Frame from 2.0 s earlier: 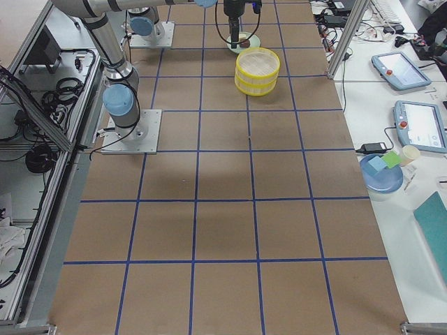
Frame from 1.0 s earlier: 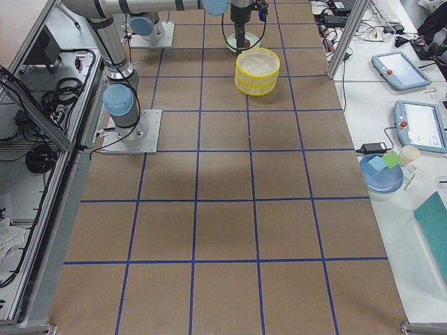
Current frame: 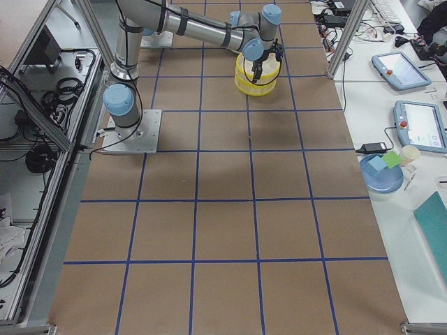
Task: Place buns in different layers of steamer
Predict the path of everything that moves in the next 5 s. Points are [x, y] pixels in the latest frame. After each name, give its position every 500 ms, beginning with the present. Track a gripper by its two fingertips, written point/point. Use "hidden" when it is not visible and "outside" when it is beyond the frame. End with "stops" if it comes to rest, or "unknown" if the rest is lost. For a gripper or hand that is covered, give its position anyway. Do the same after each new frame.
yellow steamer layer with white liner: [258, 66] [256, 66] [254, 66] [256, 63] [250, 73] [244, 83] [243, 81] [243, 78] stops
left gripper: [254, 84]/[255, 80] [254, 81]/[255, 78] [254, 78]/[254, 76] [255, 77]/[256, 75] [253, 87]/[254, 85] [250, 99]/[251, 96] [249, 97]/[250, 95] stops
right gripper: outside outside [250, 11]/[255, 11] [245, 32]/[250, 32] [244, 35]/[250, 35] [244, 36]/[250, 36] [247, 37]/[253, 37] [251, 38]/[256, 38] [252, 45]/[257, 45] [252, 54]/[257, 54] [252, 63]/[258, 63]

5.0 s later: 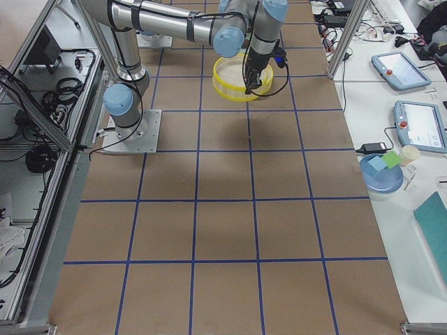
yellow steamer layer with white liner: [242, 77] [242, 77] [242, 77] [242, 77] [243, 76] [244, 74] [245, 73] [247, 70] [250, 66] stops
left gripper: [247, 94]/[248, 92] [247, 94]/[248, 92] [247, 94]/[248, 92] [247, 94]/[248, 92] [248, 93]/[249, 90] [249, 91]/[249, 89] [249, 89]/[250, 87] [251, 85]/[251, 83] [253, 80]/[253, 78] [254, 75]/[255, 73] [255, 77]/[256, 75]
right gripper: [252, 64]/[258, 64] [252, 58]/[258, 58] [252, 52]/[258, 52] [251, 46]/[258, 46] [251, 38]/[258, 38] [251, 30]/[258, 30] [250, 22]/[257, 22] [250, 17]/[257, 17] [250, 13]/[257, 13] stops

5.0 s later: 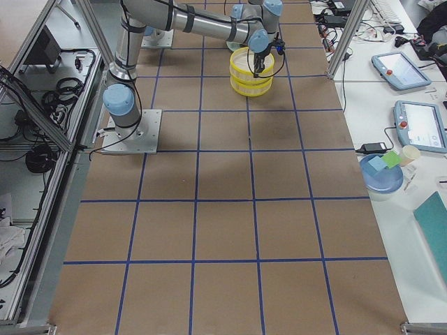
right gripper: [250, 10]/[256, 10] [250, 17]/[256, 17] [249, 26]/[255, 26] [248, 35]/[255, 35] [249, 32]/[255, 32] [251, 23]/[256, 23] [252, 14]/[257, 14] stops

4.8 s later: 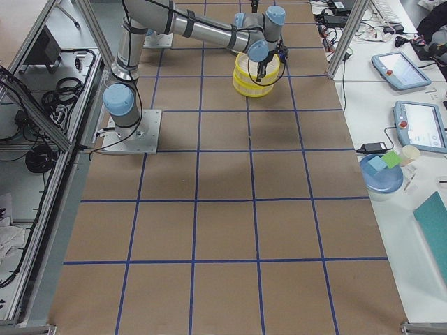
brown bun: hidden hidden hidden hidden hidden hidden [258, 42] [262, 60] [265, 72] stops
left gripper: [258, 82]/[259, 80] [258, 82]/[258, 80] [257, 82]/[258, 79] [256, 82]/[257, 79] [256, 81]/[256, 77] [257, 76]/[257, 72] [253, 62]/[253, 58] [247, 53]/[247, 49] [244, 50]/[244, 46] stops
right gripper: [252, 14]/[257, 14] [253, 15]/[257, 15] [253, 17]/[258, 17] [254, 23]/[260, 23] [255, 33]/[261, 33] [255, 39]/[262, 39] [255, 44]/[262, 44] [252, 44]/[260, 44] [248, 39]/[256, 39] [243, 25]/[250, 25] outside

